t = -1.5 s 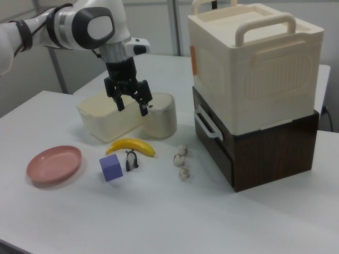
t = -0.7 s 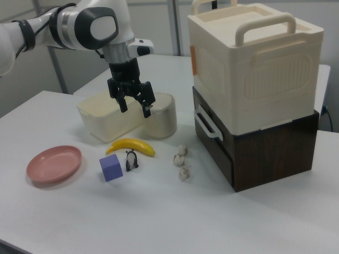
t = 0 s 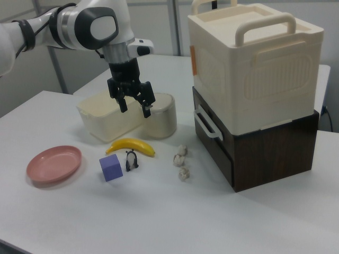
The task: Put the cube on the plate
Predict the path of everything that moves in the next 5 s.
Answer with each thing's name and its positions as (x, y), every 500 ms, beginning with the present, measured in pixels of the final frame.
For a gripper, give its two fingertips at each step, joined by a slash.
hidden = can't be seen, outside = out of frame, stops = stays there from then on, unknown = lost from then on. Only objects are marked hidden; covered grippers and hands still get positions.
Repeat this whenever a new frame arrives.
gripper: (147, 116)/(126, 112) (146, 118)/(125, 113) (142, 118)/(121, 111) (145, 118)/(122, 112) (141, 121)/(119, 115) (137, 124)/(115, 119) (136, 129)/(115, 124) (120, 151)/(98, 149) (124, 164)/(101, 166) (122, 166)/(101, 168) (121, 167)/(102, 169)

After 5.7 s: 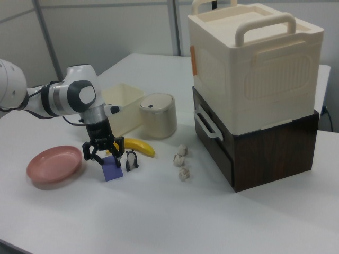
purple cube: (112, 168) (107, 168) (102, 168) (99, 168) (98, 168) (99, 168) (104, 167) (110, 165) (113, 163) (110, 158) (110, 158)
gripper: (119, 167)/(104, 169) (112, 168)/(98, 169) (111, 164)/(90, 166) (111, 164)/(87, 167) (108, 170)/(86, 172) (104, 172)/(89, 174) (97, 174)/(95, 174) (114, 148)/(92, 151) (129, 155)/(107, 158) (120, 161)/(103, 155) (119, 171)/(104, 164)

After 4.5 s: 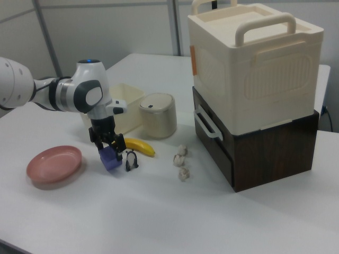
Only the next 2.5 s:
purple cube: (110, 158) (110, 158) (101, 159) (80, 161) (59, 163) (53, 164)
gripper: (120, 160)/(103, 154) (119, 171)/(104, 164) (103, 162)/(93, 159) (59, 155)/(49, 153) (59, 150)/(42, 146) (92, 126)/(73, 122)

